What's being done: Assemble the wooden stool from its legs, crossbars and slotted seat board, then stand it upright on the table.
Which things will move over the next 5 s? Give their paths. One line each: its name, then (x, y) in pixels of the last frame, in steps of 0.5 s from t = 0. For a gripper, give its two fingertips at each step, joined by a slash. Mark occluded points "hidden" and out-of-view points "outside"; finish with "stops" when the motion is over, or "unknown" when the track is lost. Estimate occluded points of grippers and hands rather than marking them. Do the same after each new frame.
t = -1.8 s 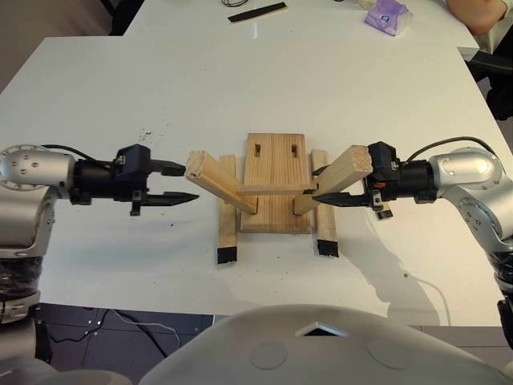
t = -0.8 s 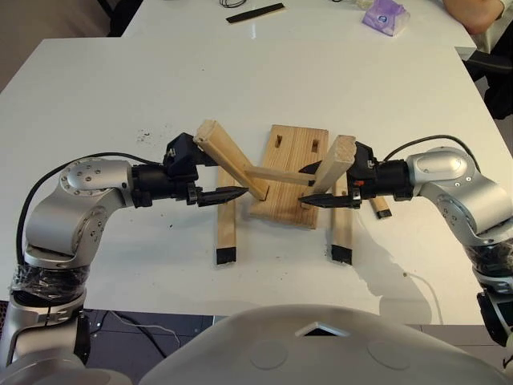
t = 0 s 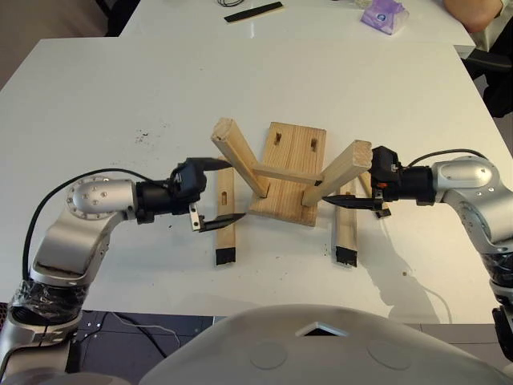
wooden stool seat with two legs and crossbar: (289, 171) (289, 171) (289, 171) (288, 171) (298, 175) (322, 184) (324, 164) (313, 163) (297, 167) (294, 167) (292, 159)
wooden leg with black tip: (226, 210) (226, 210) (213, 207) (191, 203) stops
wooden leg with black tip: (345, 212) (345, 212) (360, 208) (386, 203) (393, 204) stops
short wooden crossbar with black ends: (374, 192) (374, 192) (383, 192) (400, 192) (405, 192) stops
left gripper: (235, 164)/(246, 214) (229, 185)/(244, 228) (221, 181)/(239, 217) (205, 161)/(228, 195) (223, 145)/(244, 183) (259, 169)/(269, 216) (261, 158)/(276, 205) (308, 136)/(319, 185) (297, 150)/(313, 193) (224, 96)/(248, 139) (258, 118)/(261, 158)
right gripper: (325, 172)/(321, 198) (333, 176)/(328, 200) (349, 175)/(341, 197) (375, 175)/(364, 194) (360, 191)/(352, 212) (324, 222)/(324, 249) (331, 200)/(326, 225) (343, 189)/(335, 214) (333, 164)/(327, 187) (342, 222)/(340, 251) (313, 204)/(308, 228)

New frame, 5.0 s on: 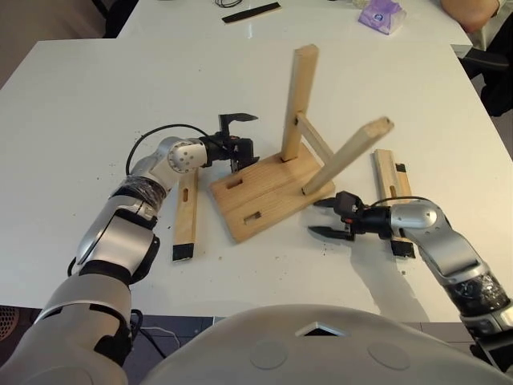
wooden leg with black tip: (394, 204) (394, 204) (394, 204) (395, 204) (392, 204) (381, 203) stops
short wooden crossbar with black ends: (406, 192) (406, 192) (407, 192) (407, 192) (408, 192) (406, 192) (403, 191) (418, 63) (333, 86) (301, 128) (291, 138)
left gripper: (258, 118)/(261, 158) (240, 140)/(252, 177) (222, 161)/(242, 197) (212, 176)/(239, 209) (215, 173)/(242, 206) (218, 173)/(244, 206) (220, 178)/(247, 210) (224, 109)/(265, 151) (306, 78)/(332, 122) (326, 100)/(346, 133) (312, 119)/(320, 139)
right gripper: (313, 204)/(308, 228) (353, 185)/(340, 204) (394, 165)/(372, 180) (429, 174)/(401, 180) (441, 183)/(414, 185) (416, 192)/(392, 195) (414, 197)/(398, 197) (432, 80)/(414, 83) (360, 106)/(354, 124) (332, 135)/(325, 157) (329, 142)/(323, 164)

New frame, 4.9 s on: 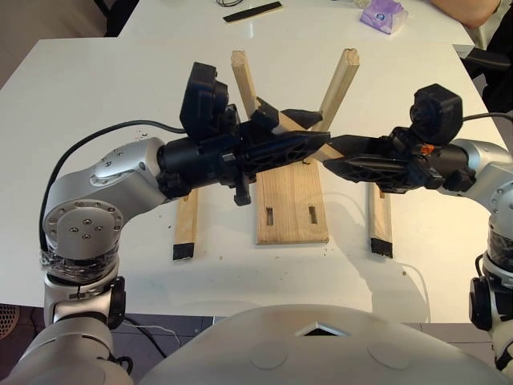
wooden leg with black tip: (188, 205) (188, 205) (188, 205) (188, 205) (188, 205) (193, 220) (199, 234) (213, 230) (220, 218) (217, 209) (216, 207)
short wooden crossbar with black ends: (301, 136) (251, 147) (211, 159) (187, 171) (163, 184) (175, 197) (187, 210) (204, 209) (210, 199) (202, 190) (198, 187)
left gripper: (323, 115)/(331, 136) (267, 133)/(273, 151) (225, 149)/(229, 165) (202, 163)/(205, 179) (180, 178)/(181, 193) (192, 189)/(193, 205) (204, 201)/(206, 216) (217, 194)/(221, 207) (208, 192)/(223, 207) (204, 159)/(221, 176) (197, 102)/(217, 120)
right gripper: (328, 140)/(322, 163) (332, 148)/(327, 167) (335, 155)/(329, 171) (336, 159)/(327, 174) (336, 164)/(325, 177) (337, 161)/(327, 175) (338, 159)/(329, 174) (341, 153)/(331, 167) (344, 145)/(334, 159) stops

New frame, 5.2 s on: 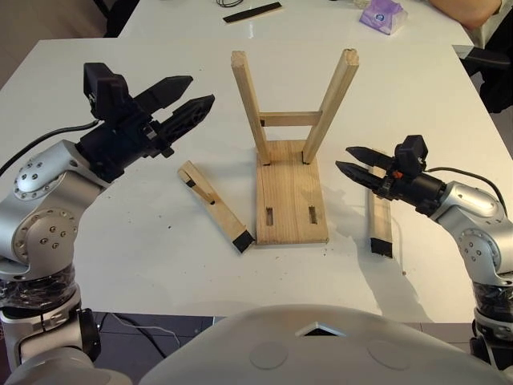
wooden stool seat with two legs and crossbar: (293, 156) (293, 157) (294, 157) (295, 157) (300, 171) (301, 173) (306, 164) stops
wooden leg with black tip: (216, 207) (219, 206) (218, 206) (218, 205) (193, 202) (179, 199) (177, 199) (176, 196) (175, 193) (238, 149) (302, 104)
short wooden crossbar with black ends: (197, 187) (208, 184) (205, 183) (202, 182) (179, 175) (167, 171) (166, 171) (164, 170) (163, 169) (206, 115) (250, 60)
left gripper: (193, 78)/(215, 96) (227, 115)/(244, 132) (241, 165)/(255, 184) (255, 216)/(265, 237) (209, 214)/(217, 237) (197, 207)/(204, 230) (170, 189)/(178, 211) (157, 195)/(171, 211) (150, 208)/(171, 217) (196, 171)/(217, 190) (242, 134)/(263, 163)
right gripper: (345, 148)/(335, 162) (343, 150)/(333, 164) (343, 151)/(332, 165) (342, 152)/(332, 166) (346, 157)/(335, 169) (333, 180)/(322, 194) (337, 158)/(325, 171) (343, 160)/(331, 172) (350, 172)/(336, 183) (351, 148)/(340, 168) (352, 124)/(345, 153)

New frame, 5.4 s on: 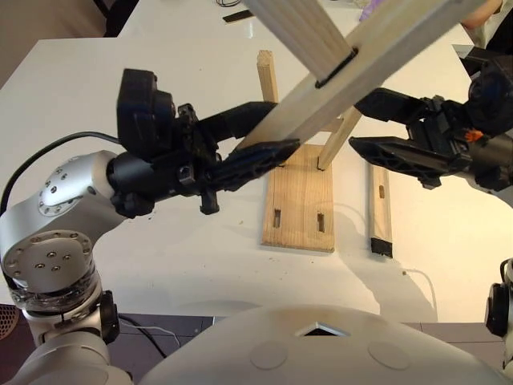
wooden leg with black tip: (353, 68) (385, 90) (381, 116) (383, 120) (385, 99) (396, 96) (371, 178) (357, 189) (376, 190) (381, 191) (384, 195)
short wooden crossbar with black ends: (285, 16) (234, 77) (250, 95) (254, 96) (262, 81) (293, 101) (306, 179) (295, 190) (312, 187) (318, 186) (322, 191)
left gripper: (279, 105)/(301, 142) (285, 150)/(298, 188) (289, 163)/(299, 199) (285, 164)/(295, 199) (274, 155)/(286, 189) (250, 153)/(266, 189) (227, 168)/(244, 197) stops
right gripper: (354, 105)/(349, 140) (349, 132)/(340, 178) (337, 146)/(324, 187) (329, 153)/(317, 186) (333, 134)/(322, 165) (354, 130)/(344, 157) (357, 184)/(349, 209) (347, 193)/(337, 218) (356, 192)/(347, 216) (360, 193)/(352, 218) (361, 196)/(354, 221)

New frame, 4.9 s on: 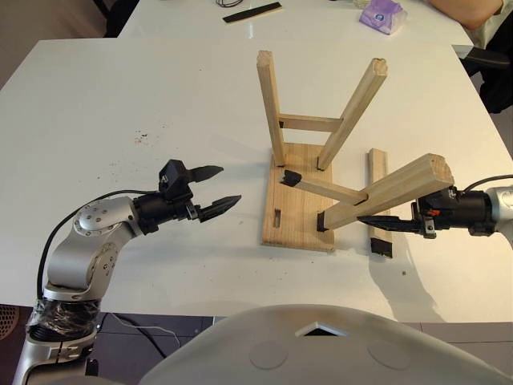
wooden stool seat with two legs and crossbar: (307, 161) (297, 160) (299, 160) (298, 160) (298, 160) (294, 155) (286, 145) (279, 136) (275, 133) (272, 131) (263, 124)
wooden leg with black tip: (386, 192) (377, 207) (377, 209) (376, 209) (376, 209) (366, 199) (350, 183) (334, 169) (321, 168) (312, 166) (297, 151)
short wooden crossbar with black ends: (325, 188) (313, 206) (312, 208) (311, 209) (311, 209) (303, 199) (291, 182) (278, 168) (268, 166) (261, 164) (249, 148)
left gripper: (224, 168)/(241, 196) (225, 167)/(244, 195) (229, 169)/(248, 196) (230, 172)/(248, 198) (224, 171)/(243, 197) (227, 174)/(245, 200) (238, 178)/(254, 206) (249, 185)/(263, 214) (261, 195)/(272, 223) (261, 194)/(271, 223) (265, 198)/(275, 229)
right gripper: (365, 194)/(357, 219) (345, 201)/(345, 228) (342, 204)/(345, 225) (367, 198)/(369, 214) (417, 163)/(416, 171) (414, 142)/(411, 146) (375, 129)/(371, 134) (349, 110)/(346, 114) (363, 82)/(359, 86) (317, 124)/(313, 129) (297, 96)/(294, 101)

